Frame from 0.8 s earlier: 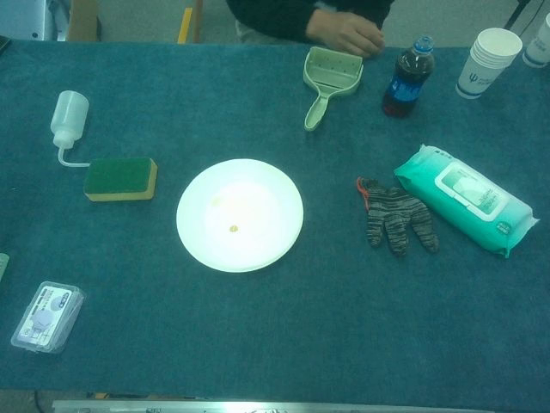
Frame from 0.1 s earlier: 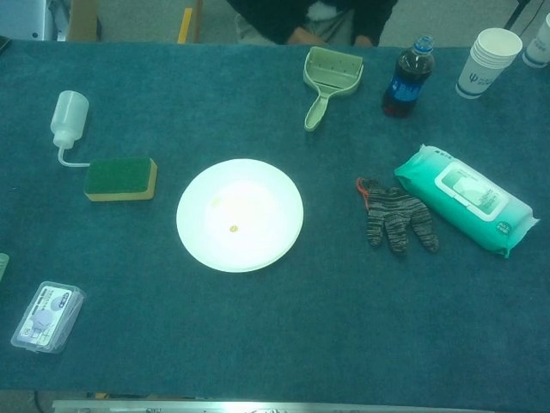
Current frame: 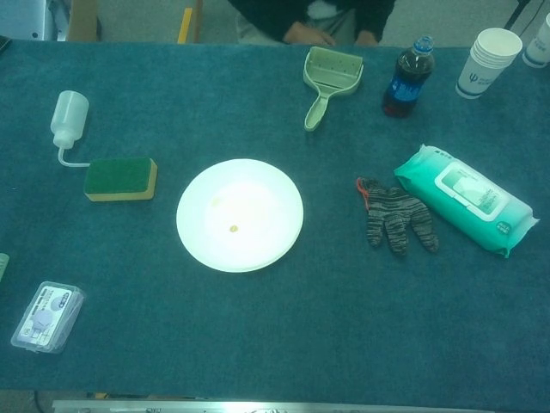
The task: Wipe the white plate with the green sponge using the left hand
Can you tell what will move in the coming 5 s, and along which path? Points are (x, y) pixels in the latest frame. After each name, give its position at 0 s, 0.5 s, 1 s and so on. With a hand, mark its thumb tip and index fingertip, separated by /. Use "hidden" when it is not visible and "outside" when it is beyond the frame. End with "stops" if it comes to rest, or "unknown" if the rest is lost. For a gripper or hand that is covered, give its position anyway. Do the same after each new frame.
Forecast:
green and yellow sponge: (121, 179) (121, 179) (121, 179) (121, 179) (121, 179) (120, 180) (121, 180) (122, 178) (146, 192) (178, 207) (205, 214)
left robot hand: outside outside (106, 178)/(122, 129) (104, 190)/(114, 145) (102, 192)/(107, 151) (98, 197)/(106, 158) (95, 196)/(108, 158) (92, 191)/(111, 152) (114, 200)/(139, 160) (146, 211)/(175, 172) (174, 217)/(205, 178)
human hand on the left: (332, 39)/(334, 46) (309, 41)/(312, 49) (290, 42)/(294, 52) (289, 42)/(293, 52) (287, 43)/(291, 52) (284, 43)/(289, 52) (284, 43)/(289, 52) (287, 43)/(291, 52) (286, 43)/(290, 52) (282, 43)/(286, 52) (276, 42)/(279, 52)

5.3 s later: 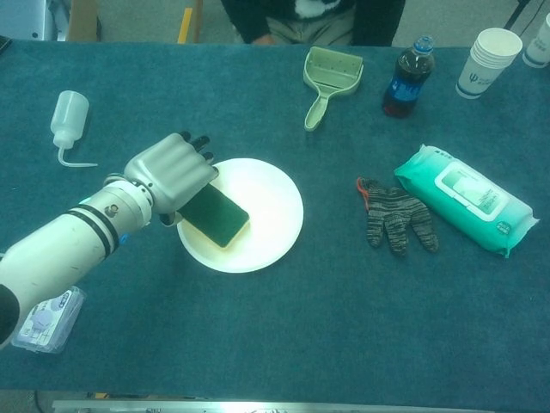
green and yellow sponge: (211, 214) (209, 203) (213, 205) (215, 208) (205, 194) (217, 204) (224, 210) (212, 200) (188, 185) (164, 170) (135, 168)
left robot hand: (182, 217)/(213, 178) (180, 205)/(213, 168) (184, 206)/(218, 169) (187, 209)/(221, 172) (177, 195)/(210, 158) (188, 204)/(223, 168) (195, 210)/(230, 174) (184, 200)/(218, 164) (160, 185)/(194, 151) (134, 173)/(163, 135) (104, 178)/(126, 135)

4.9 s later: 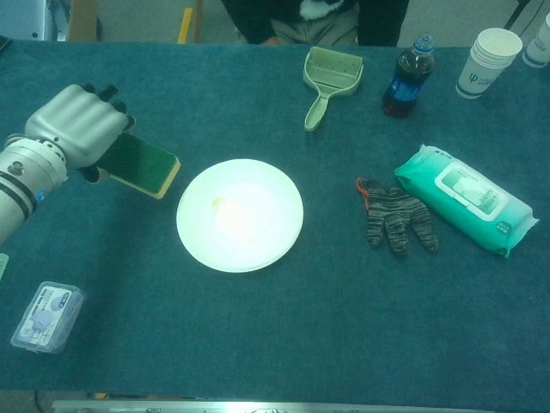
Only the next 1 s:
green and yellow sponge: (138, 165) (121, 182) (123, 189)
left robot hand: (107, 175)/(130, 132) (91, 192)/(113, 151) (95, 197)/(119, 147)

